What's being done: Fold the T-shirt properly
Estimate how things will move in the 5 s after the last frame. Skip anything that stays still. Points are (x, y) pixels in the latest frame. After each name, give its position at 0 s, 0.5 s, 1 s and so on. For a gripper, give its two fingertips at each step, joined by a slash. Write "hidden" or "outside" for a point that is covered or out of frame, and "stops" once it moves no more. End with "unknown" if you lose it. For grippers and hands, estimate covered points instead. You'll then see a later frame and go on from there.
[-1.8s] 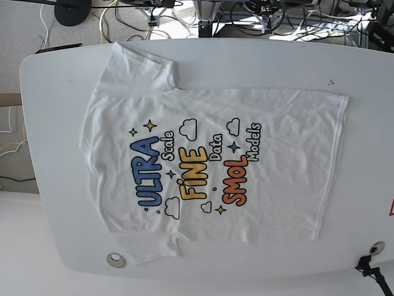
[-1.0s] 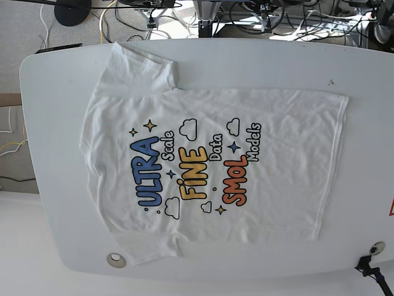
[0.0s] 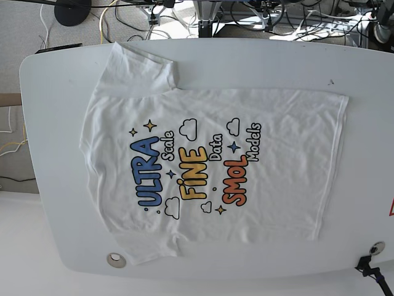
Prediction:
robot's left gripper: (263, 12)/(263, 12) (267, 15)/(267, 15) (271, 10)/(271, 10) outside outside (312, 10)/(294, 4) (318, 51)/(300, 46) (346, 101)/(328, 99) (368, 101)/(352, 101) (367, 95)/(351, 96) (367, 95)/(351, 96)
robot's right gripper: (157, 1)/(157, 1) (149, 6)/(149, 6) (149, 1)/(149, 1) outside outside outside (147, 34)/(122, 36) (129, 73)/(108, 68) (107, 74)/(97, 63) (114, 66)/(104, 54) (136, 66)/(127, 55)

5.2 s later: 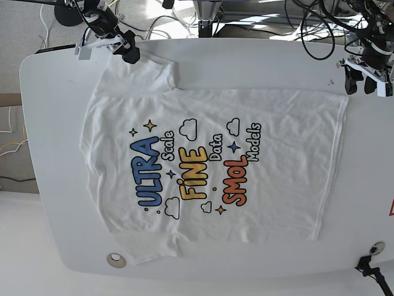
white printed T-shirt: (202, 157) (202, 157) (202, 157) (202, 157) (202, 157) (202, 157) (213, 139) (215, 136) (215, 157) (218, 163) (219, 167)
robot's left gripper: (367, 95)/(351, 96) (370, 97)/(355, 97) (366, 96)/(352, 96) (352, 100)/(335, 100) (341, 108)/(331, 108) (336, 108)/(335, 108) (344, 74)/(343, 74) (352, 101)/(352, 101) (337, 139)/(336, 139) (344, 154)/(343, 154) (349, 164)/(348, 164)
robot's right gripper: (134, 65)/(126, 56) (128, 67)/(126, 66) (128, 66)/(128, 66) (128, 67)/(128, 66) (129, 66)/(128, 66) (129, 66)/(128, 65) (131, 44)/(131, 44) (129, 83)/(129, 82) (118, 136)/(118, 136) (125, 168)/(125, 168) (121, 173)/(121, 173)

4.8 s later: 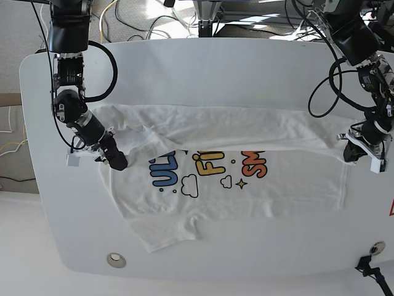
white printed T-shirt: (219, 166) (219, 168) (219, 168) (219, 168) (219, 168) (216, 169) (216, 169) (216, 169) (213, 133) (214, 109) (214, 109)
robot's left gripper: (349, 163)/(348, 163) (348, 159)/(347, 159) (377, 186)/(355, 186) (368, 162)/(343, 153) (365, 147)/(340, 138) (359, 137)/(335, 129) (359, 126)/(337, 123) (346, 125)/(344, 124) (352, 96)/(351, 95) (354, 75)/(353, 74) (367, 86)/(344, 75)
robot's right gripper: (122, 172)/(122, 171) (120, 175)/(120, 174) (122, 187)/(112, 171) (114, 146)/(89, 145) (111, 126)/(88, 128) (102, 127)/(98, 127) (102, 127)/(100, 127) (102, 125)/(100, 125) (95, 82)/(93, 82) (97, 61)/(95, 61) (105, 67)/(81, 69)

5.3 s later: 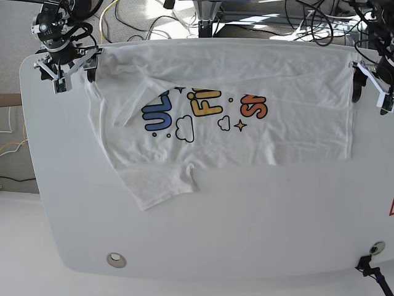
white printed T-shirt: (214, 109) (214, 109) (214, 109) (214, 109) (214, 109) (214, 109) (216, 111) (219, 116) (222, 117) (225, 105) (225, 92)
robot's left gripper: (382, 119)/(357, 108) (367, 167)/(343, 160) (362, 178)/(342, 177) (339, 173)/(320, 172) (358, 172)/(339, 171) (364, 164)/(345, 162) (349, 163)/(329, 161) (338, 161)/(337, 161) (348, 172)/(348, 172) (353, 154)/(353, 154) (355, 129)/(354, 129)
robot's right gripper: (92, 88)/(68, 91) (108, 156)/(83, 160) (127, 198)/(105, 199) (136, 200)/(116, 197) (157, 199)/(138, 197) (149, 197)/(148, 197) (149, 194)/(148, 194) (148, 194)/(148, 194) (134, 193)/(133, 193) (121, 159)/(120, 159) (125, 123)/(124, 123)

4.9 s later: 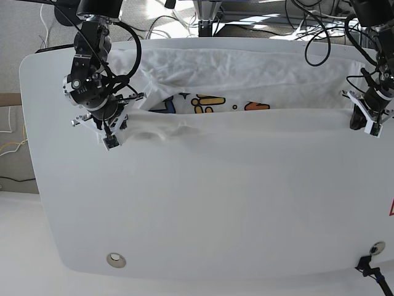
robot's left gripper: (355, 132)/(354, 131) (355, 123)/(354, 122) (368, 125)/(359, 120) (368, 135)/(358, 130) (367, 136)/(357, 131) (361, 135)/(352, 129) stops
robot's right gripper: (124, 129)/(123, 129) (130, 115)/(119, 118) (130, 117)/(116, 122) (158, 94)/(145, 100) (137, 119)/(124, 125) (149, 126)/(126, 139) (149, 115)/(130, 125) (145, 114)/(144, 114) (179, 77)/(178, 78) (163, 60)/(155, 71) (176, 76)/(163, 97)

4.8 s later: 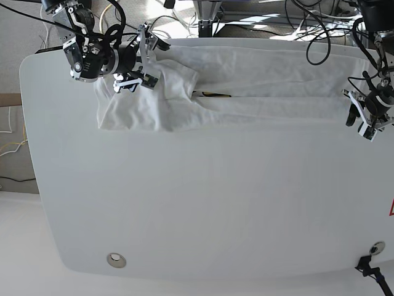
white printed T-shirt: (225, 87) (225, 87) (231, 91) (235, 102) (238, 110) (238, 111) (238, 111) (237, 112) (227, 112) (204, 113) (200, 113)
robot's left gripper: (358, 134)/(349, 129) (358, 134)/(349, 129) (383, 124)/(373, 121) (357, 111)/(348, 107) (368, 128)/(358, 125) (392, 120)/(369, 120) (369, 117)/(346, 117) (351, 129)/(334, 130) (331, 136)/(326, 135) (246, 128)/(241, 125) (215, 135)/(198, 121)
robot's right gripper: (169, 56)/(156, 77) (156, 103)/(145, 114) (154, 100)/(153, 101) (158, 106)/(157, 106) (157, 119)/(156, 119) stops

